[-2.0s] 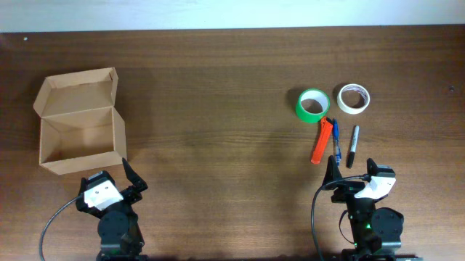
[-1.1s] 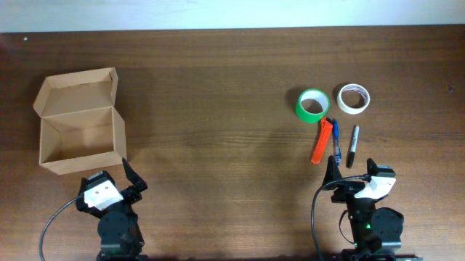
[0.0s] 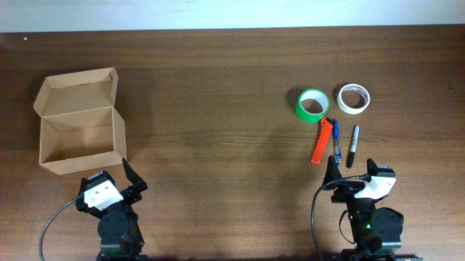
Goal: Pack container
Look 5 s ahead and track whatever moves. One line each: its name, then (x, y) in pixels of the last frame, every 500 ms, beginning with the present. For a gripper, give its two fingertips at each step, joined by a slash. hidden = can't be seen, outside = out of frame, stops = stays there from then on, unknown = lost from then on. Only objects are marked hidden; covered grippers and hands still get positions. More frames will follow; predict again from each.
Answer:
open cardboard box: (80, 121) (80, 121) (80, 121) (80, 121) (80, 121) (81, 121) (104, 108) (158, 72) (223, 64) (252, 93) (254, 98)
robot's left gripper: (86, 179)/(123, 161) (96, 173)/(134, 159) (60, 110)/(110, 98) (71, 84)/(114, 76) (84, 122)/(123, 116) (114, 136)/(130, 133) (128, 135)/(128, 135) (175, 75)/(175, 75) (264, 99)/(264, 99) (278, 127)/(278, 127) (279, 127)/(279, 127)
robot's right gripper: (332, 157)/(368, 160) (332, 157)/(368, 160) (360, 123)/(403, 130) (376, 91)/(421, 100) (352, 114)/(389, 126) (350, 112)/(387, 124) stops

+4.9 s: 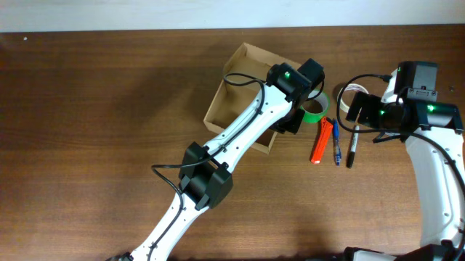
green tape roll: (312, 106) (312, 106) (312, 106) (312, 106) (312, 106) (312, 106) (316, 99) (321, 90) (325, 80) (267, 71) (237, 91)
robot's left gripper: (279, 128)/(279, 128) (261, 121)/(289, 134) (246, 88)/(280, 100) (56, 38)/(111, 26) (9, 117)/(55, 100) (38, 166)/(79, 150) stops
robot's right gripper: (351, 110)/(387, 122) (351, 110)/(387, 122) (351, 111)/(387, 123) (347, 99)/(380, 111) (349, 49)/(385, 58) (315, 90)/(338, 97) (316, 99)/(338, 106) (324, 114)/(325, 114) (344, 81)/(344, 81) (295, 57)/(295, 57) (241, 87)/(241, 87)

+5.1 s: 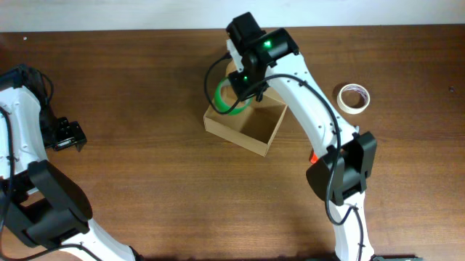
green tape roll: (232, 96) (239, 102) (237, 110) stops
white tape roll: (353, 99) (353, 99) (353, 99) (353, 99) hidden hidden (353, 99) (353, 99) (353, 97) (352, 88) (351, 79)
robot's right gripper: (247, 90)/(247, 90) (252, 97)/(252, 97) (246, 102)/(246, 102) (243, 102)/(243, 102) (241, 107)/(249, 105) (270, 74)/(285, 67) (419, 81)/(441, 90) (360, 107)/(372, 117) (360, 99)/(370, 110) (357, 109)/(364, 118) (357, 98)/(358, 99)

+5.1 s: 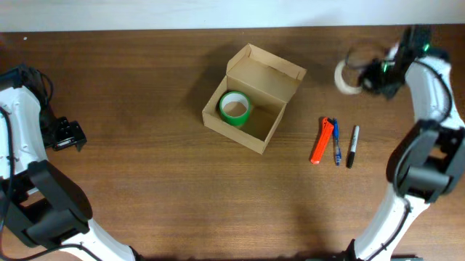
white tape roll: (351, 77) (262, 77) (227, 100) (233, 99) (233, 102) (235, 99) stops
robot's right gripper: (359, 73)/(359, 73) (269, 34)/(269, 34) (237, 90)/(237, 90) (244, 91)/(244, 91) (243, 94)/(243, 94) (240, 98)/(250, 91) (241, 61)/(260, 46) (383, 87)/(415, 95) (320, 136)/(343, 146) (312, 138)/(330, 146) (321, 138)/(323, 138)

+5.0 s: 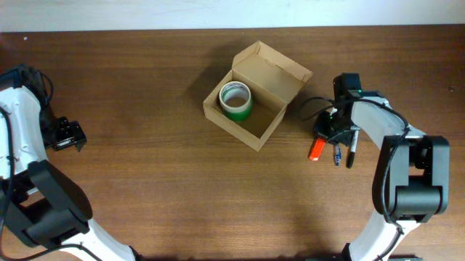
orange box cutter: (321, 137) (287, 122) (253, 106) (239, 105) (236, 115) (235, 121) stops
robot's right gripper: (321, 138)/(323, 138) (322, 24)/(325, 24) (239, 87)/(241, 85) (239, 103)/(241, 101) (239, 115)/(240, 113) (234, 122)/(239, 114) (253, 93)/(266, 77) (405, 91)/(433, 92) (340, 140)/(356, 141) (332, 142)/(344, 143) (335, 129)/(336, 129)

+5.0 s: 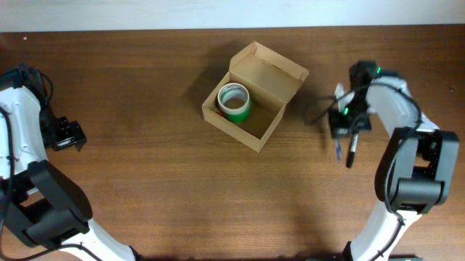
open cardboard box: (256, 96) (256, 96) (256, 96) (256, 96) (256, 99) (255, 104) stops
orange box cutter: (235, 123) (235, 123) (235, 123) (235, 123) (233, 126) (231, 131) stops
blue pen: (337, 139) (308, 18) (234, 79) (243, 109) (241, 121) (238, 131) stops
black and grey marker: (353, 146) (353, 146) (353, 146) (353, 146) (353, 146) (353, 146) (353, 146) (353, 146) (353, 146) (357, 124) (363, 88)
robot's right gripper: (335, 129)/(336, 129) (293, 9)/(293, 9) (237, 83)/(237, 83) (246, 111)/(246, 110) (238, 121)/(238, 121) (232, 132)/(238, 123) (264, 69)/(279, 57) (388, 119)/(410, 121) (351, 146)/(367, 148) (353, 147)/(358, 148) (356, 122)/(356, 122)

